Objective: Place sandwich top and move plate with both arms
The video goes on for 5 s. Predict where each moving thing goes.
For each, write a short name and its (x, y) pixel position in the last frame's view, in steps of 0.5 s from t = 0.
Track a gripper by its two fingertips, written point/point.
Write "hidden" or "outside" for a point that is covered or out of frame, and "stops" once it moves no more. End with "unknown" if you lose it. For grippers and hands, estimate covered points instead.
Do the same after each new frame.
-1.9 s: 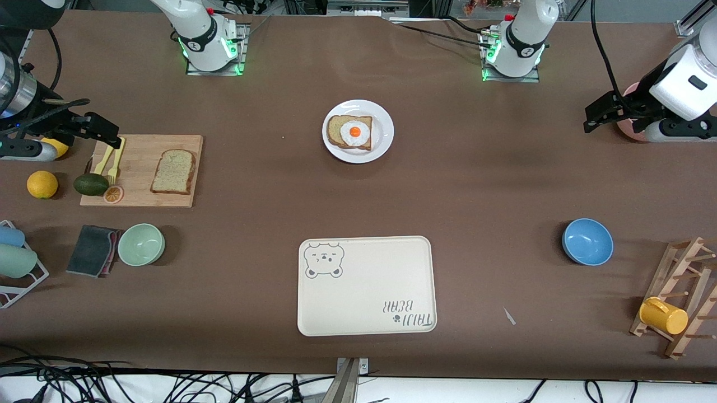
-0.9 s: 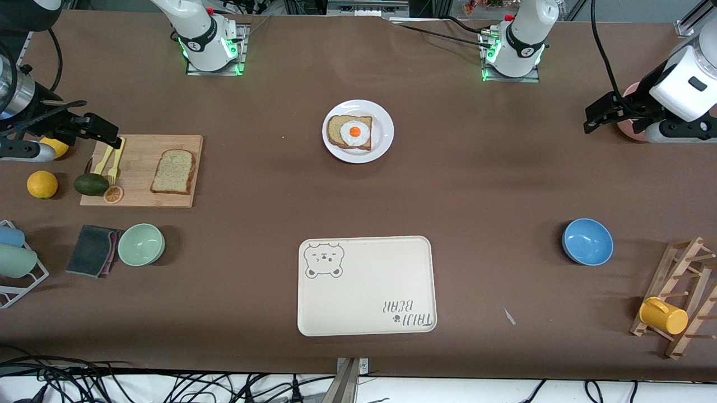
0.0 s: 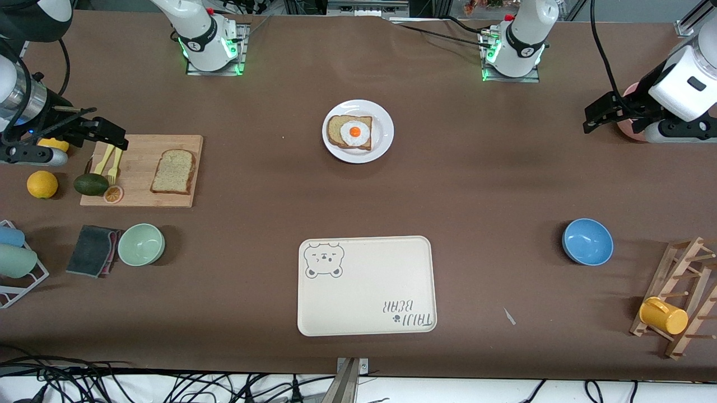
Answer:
robot's right gripper: (83, 143)/(124, 146) (83, 143)/(123, 146) (88, 144)/(128, 148) (113, 155)/(149, 158) (134, 158)/(168, 160) (155, 168)/(187, 170) (168, 170)/(198, 173) (178, 172)/(199, 174) (180, 171)/(195, 174) (187, 172)/(190, 173) (197, 171)/(199, 171)

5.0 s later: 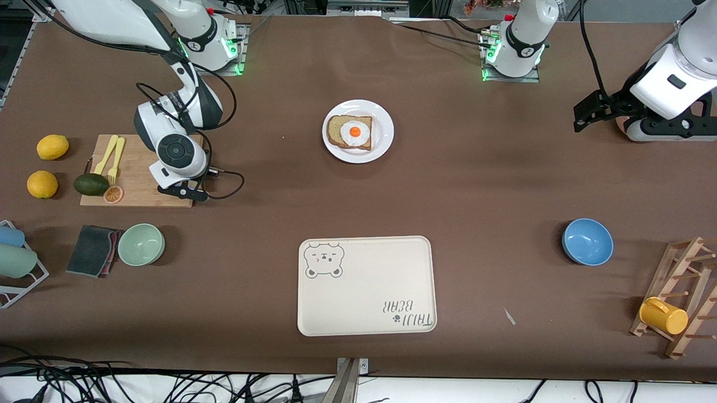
plain bread slice (sandwich top): hidden hidden (244, 177) (284, 160) (324, 143) (358, 130) stops
robot's right gripper: (197, 170)/(199, 171) (203, 178)/(205, 179) (263, 160)/(265, 160) (334, 129)/(336, 130) (367, 127)/(368, 128) (370, 123)/(372, 124) (361, 129)/(380, 135) (331, 141)/(361, 155) (272, 157)/(304, 170) (156, 163)/(192, 171) (90, 149)/(125, 158)

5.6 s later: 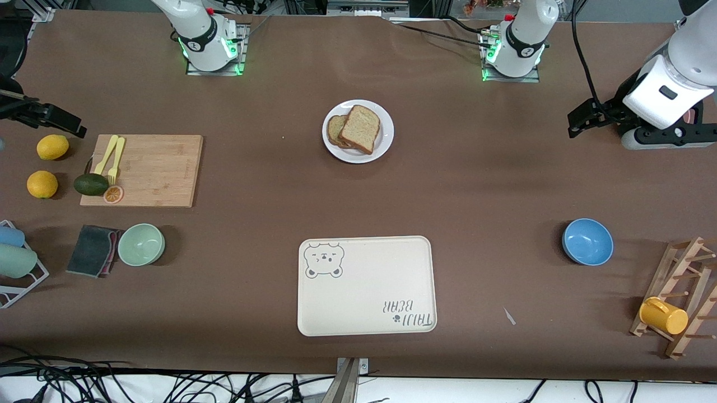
robot's left gripper: (571, 133)/(616, 131) (575, 137)/(619, 131) (553, 163)/(594, 155) (532, 183)/(565, 176) (484, 191)/(512, 186) (458, 183)/(477, 180) (432, 162)/(448, 163) (411, 154)/(429, 156) (399, 145)/(415, 151) (392, 133)/(406, 141) (383, 126)/(396, 134)
robot's right gripper: (41, 124)/(83, 134) (42, 110)/(86, 118) (49, 126)/(93, 132) (45, 126)/(89, 133) (17, 121)/(62, 128) (24, 130)/(67, 137) (38, 141)/(81, 147) (39, 142)/(82, 147) (31, 136)/(75, 141) (31, 139)/(76, 144) (40, 153)/(84, 157)

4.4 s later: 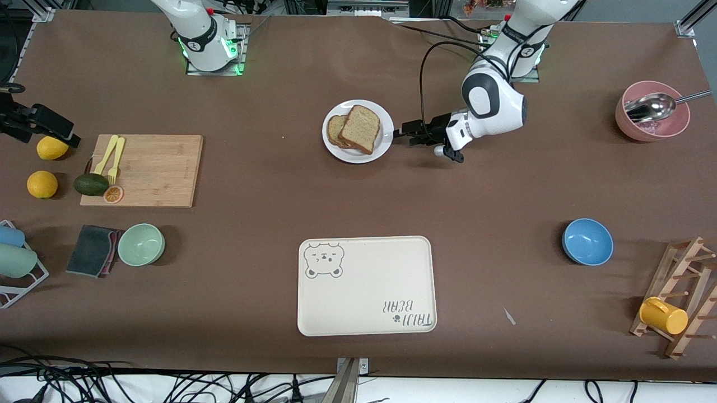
plain bread slice (sandwich top): (361, 129) (361, 129) (361, 129) (361, 129) (359, 129) (357, 130) (354, 134) (348, 147) (347, 173) (350, 197) (355, 217)
round white plate: (357, 131) (357, 131) (357, 131) (357, 131) (357, 131) (355, 132) (352, 137) (346, 150) (344, 177) (347, 201) (351, 221)
toasted bread slice (sandwich base): (350, 132) (350, 132) (350, 132) (350, 132) (348, 132) (346, 133) (343, 138) (337, 151) (335, 179) (337, 203) (341, 224)
robot's left gripper: (393, 135)/(408, 142) (383, 125)/(396, 134) (382, 126)/(395, 135) (380, 126)/(388, 132) (380, 125)/(384, 128) (381, 126)/(381, 127) (379, 129)/(379, 130) (371, 141)/(372, 142) (370, 168)/(371, 168) (372, 189)/(372, 189) (379, 210)/(379, 210)
robot's right gripper: (31, 139)/(76, 144) (38, 150)/(82, 155) (39, 157)/(83, 162) (35, 157)/(79, 162) (29, 156)/(75, 162) (30, 158)/(77, 164) (27, 159)/(73, 164) (19, 160)/(66, 166) (18, 159)/(64, 166) (39, 156)/(83, 160) (44, 145)/(88, 149)

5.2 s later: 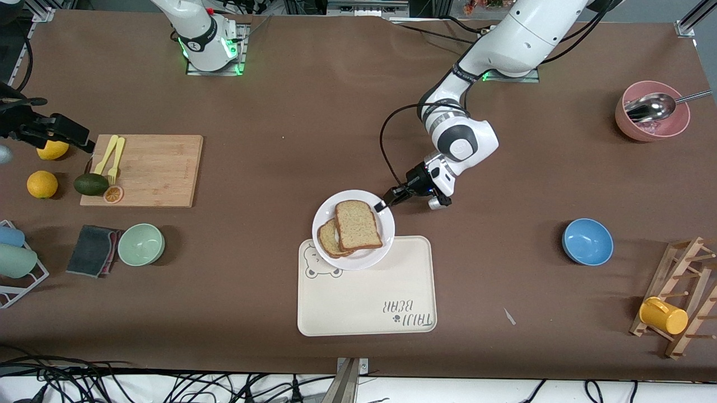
plain bread slice (sandwich top): (357, 225) (358, 233) (367, 259) (369, 274) (366, 273) stops
round white plate: (353, 229) (352, 238) (362, 264) (364, 278) (360, 275) stops
toasted bread slice (sandwich base): (343, 233) (342, 242) (351, 268) (354, 283) (351, 281) stops
fried egg: (352, 232) (351, 240) (359, 266) (363, 281) (359, 279) stops
robot's left gripper: (376, 210)/(377, 210) (376, 215)/(376, 215) (383, 239)/(383, 238) (383, 252)/(384, 252) (377, 250)/(377, 250) (376, 250)/(377, 249) (374, 252)/(380, 248) (375, 244)/(384, 240) (381, 221)/(394, 218) (392, 206)/(408, 205) (418, 212)/(436, 214)
robot's right gripper: (47, 144)/(90, 148) (44, 145)/(88, 149) (52, 146)/(97, 149) (50, 145)/(95, 148) (46, 143)/(91, 146) (40, 142)/(87, 145) (35, 141)/(82, 145) (37, 144)/(84, 148) (42, 144)/(88, 148) (44, 147)/(89, 150) (56, 156)/(102, 158)

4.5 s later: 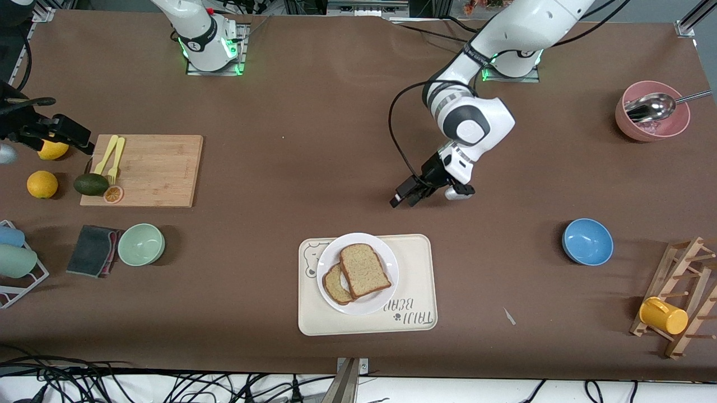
robot's left gripper: (392, 206)/(408, 205) (418, 212)/(436, 215) (434, 223)/(449, 223) (436, 225)/(450, 223) (460, 243)/(463, 237) (464, 244)/(469, 234) (469, 221)/(487, 217) (518, 194)/(548, 189) (548, 183)/(583, 178) (591, 165)/(630, 157) (605, 144)/(646, 135)
robot's right gripper: (44, 147)/(89, 150) (57, 156)/(102, 158) (77, 171)/(121, 171) (137, 195)/(180, 196) (158, 217)/(198, 217) (92, 193)/(136, 201) (60, 156)/(103, 165) (66, 153)/(109, 160) (74, 147)/(114, 154) (65, 144)/(104, 152) (68, 143)/(108, 150)

